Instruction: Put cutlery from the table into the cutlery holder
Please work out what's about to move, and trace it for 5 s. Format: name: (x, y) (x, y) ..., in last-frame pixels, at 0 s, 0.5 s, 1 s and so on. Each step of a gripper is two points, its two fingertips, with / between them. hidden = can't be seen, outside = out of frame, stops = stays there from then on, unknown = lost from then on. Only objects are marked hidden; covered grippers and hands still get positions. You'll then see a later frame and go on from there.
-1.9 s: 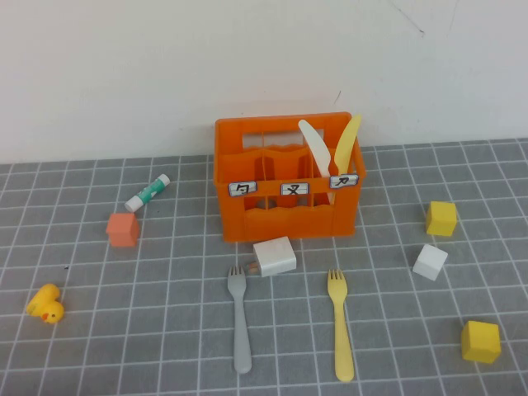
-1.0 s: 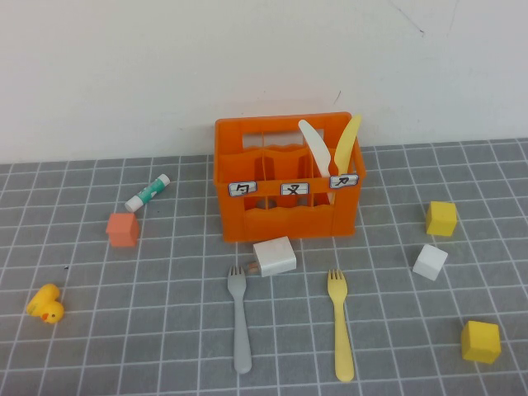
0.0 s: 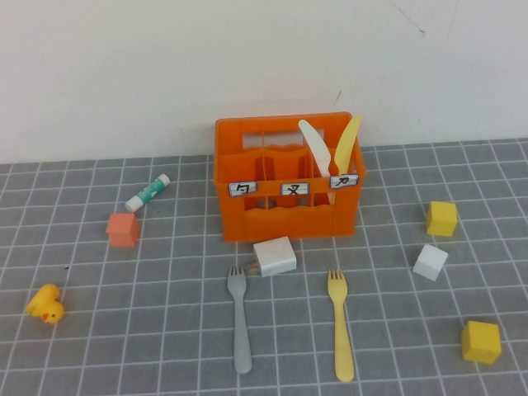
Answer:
robot's left gripper: outside outside outside (54, 359)/(54, 359) (140, 329)/(140, 329) (207, 309)/(207, 309) (229, 295)/(252, 298) (222, 286)/(254, 287) (215, 298)/(246, 299) (230, 316)/(256, 319) (233, 319)/(241, 320)

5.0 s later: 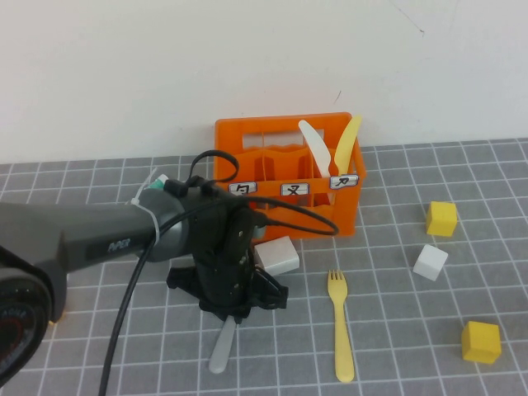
gray plastic fork: (233, 319) (224, 294) (229, 192) (289, 73) (315, 87) (299, 117) (295, 146) (298, 196) stops
robot's left gripper: (233, 319)/(241, 320) (225, 290)/(233, 292) (228, 186)/(237, 188) (289, 71)/(299, 73) (318, 90)/(325, 93) (308, 111)/(315, 114) (294, 117)/(319, 127) (285, 70)/(301, 79) outside outside outside
robot's right gripper: outside outside outside outside outside outside outside outside outside outside (461, 274)/(461, 274)

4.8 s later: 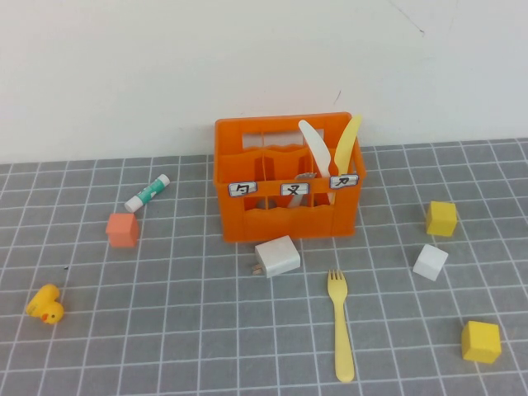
gray plastic fork: (298, 196) (298, 196) (298, 196) (298, 196) (298, 196) (302, 202) stops
yellow plastic fork: (341, 325) (341, 325) (341, 325) (341, 325) (337, 326) (351, 338) (359, 344) (359, 344) (359, 344) (358, 345) (354, 350)
robot's left gripper: outside outside (35, 356)/(35, 356) (78, 337)/(78, 337) stops
robot's right gripper: outside (352, 309)/(352, 309) (342, 307)/(356, 298) (323, 304)/(351, 289) (318, 306)/(344, 292) (335, 321)/(351, 306) (339, 326)/(362, 307) (343, 345)/(366, 323) (345, 348)/(370, 328) (335, 358)/(359, 339) (344, 357)/(351, 350)

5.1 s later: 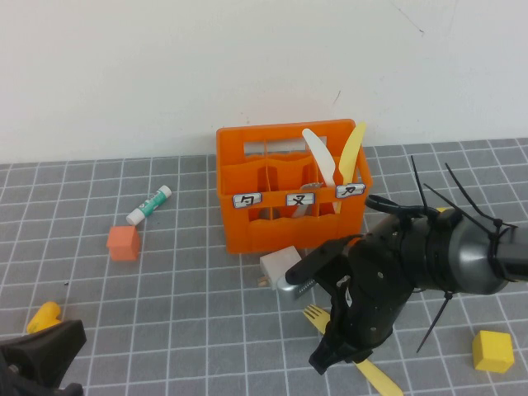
yellow plastic fork: (353, 351) (318, 255) (283, 158) (250, 87) (269, 98) (284, 127) (283, 176) (279, 197) stops
robot's left gripper: (79, 333)/(79, 333) (79, 333)/(79, 333) (79, 333)/(79, 333) (79, 333)/(79, 333) (79, 332)/(79, 332) (79, 332)/(79, 332) (78, 332)/(78, 332) (74, 330)/(74, 330) (73, 328)/(73, 328) (55, 321)/(55, 321) (24, 333)/(24, 333)
robot's right gripper: (344, 357)/(351, 351) (327, 310)/(335, 304) (286, 146)/(296, 139) (242, 83)/(252, 74) (266, 79)/(276, 75) (276, 121)/(286, 118) (276, 143)/(299, 136) (269, 38)/(286, 31) (314, 30)/(314, 30) (491, 194)/(491, 194) outside

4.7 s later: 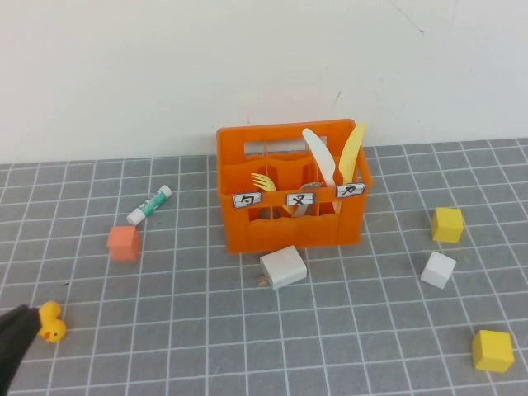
robot's left gripper: (35, 318)/(35, 318) (29, 344)/(29, 344) (29, 346)/(29, 346) (13, 363)/(13, 363) outside stops

